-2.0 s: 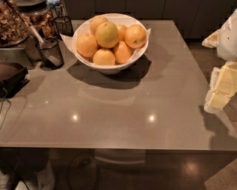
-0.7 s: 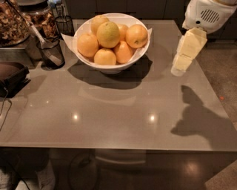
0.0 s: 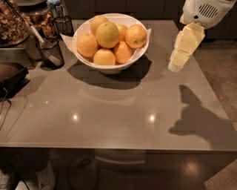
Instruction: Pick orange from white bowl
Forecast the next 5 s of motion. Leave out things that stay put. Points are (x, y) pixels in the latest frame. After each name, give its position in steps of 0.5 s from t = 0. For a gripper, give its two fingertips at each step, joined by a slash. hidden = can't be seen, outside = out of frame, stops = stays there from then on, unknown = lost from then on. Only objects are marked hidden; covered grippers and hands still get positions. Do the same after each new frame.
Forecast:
robot gripper: (174, 69)/(181, 22) (157, 55)/(166, 12) (141, 47)/(150, 6) (135, 45)/(143, 5) (117, 40)/(124, 4) (112, 39)/(121, 3) (108, 39)/(117, 4) (106, 38)/(114, 5) (104, 38)/(112, 6) (104, 38)/(111, 7) (104, 40)/(111, 9)

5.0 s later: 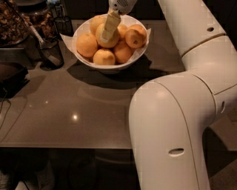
greenish orange: (107, 35) (107, 35) (107, 35) (107, 35) (107, 35) (107, 35) (106, 35) (106, 33) (102, 28) (102, 26) (101, 24)
robot gripper: (104, 40)/(111, 9) (104, 42)/(111, 11) (105, 45)/(112, 13) (105, 47)/(112, 15) (104, 48)/(111, 17) (103, 47)/(109, 24) (103, 46)/(107, 26) (102, 44)/(106, 25) (98, 39)/(103, 20) (98, 38)/(103, 19) (96, 37)/(101, 18)

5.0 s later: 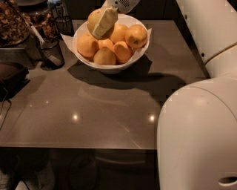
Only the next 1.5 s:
greenish orange: (101, 24) (102, 20) (103, 17) (104, 14)
robot gripper: (96, 37)/(101, 18) (95, 33)/(101, 14) (95, 30)/(101, 11) (95, 27)/(101, 8)

